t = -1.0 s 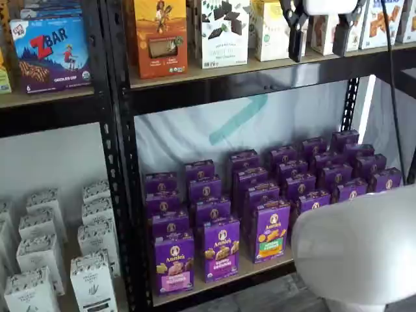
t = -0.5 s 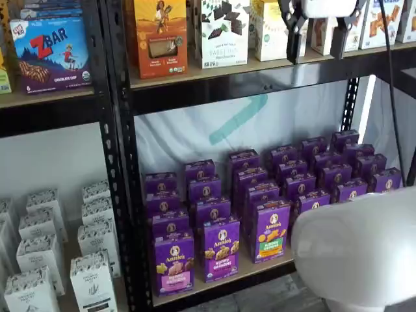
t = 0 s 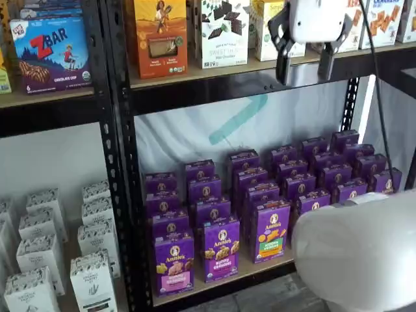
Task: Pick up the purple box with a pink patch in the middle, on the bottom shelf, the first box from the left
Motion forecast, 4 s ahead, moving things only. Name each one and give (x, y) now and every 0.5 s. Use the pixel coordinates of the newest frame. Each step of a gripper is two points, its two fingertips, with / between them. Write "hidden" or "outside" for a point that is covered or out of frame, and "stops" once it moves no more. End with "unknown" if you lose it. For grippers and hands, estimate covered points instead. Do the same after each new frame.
black two-finger gripper: (284, 85)/(326, 80) (267, 125)/(306, 122) (254, 156)/(290, 155) (243, 188)/(277, 184) (230, 217)/(264, 213) (222, 239)/(254, 232) (211, 256)/(242, 250) (202, 266)/(233, 260) (195, 260)/(223, 254)

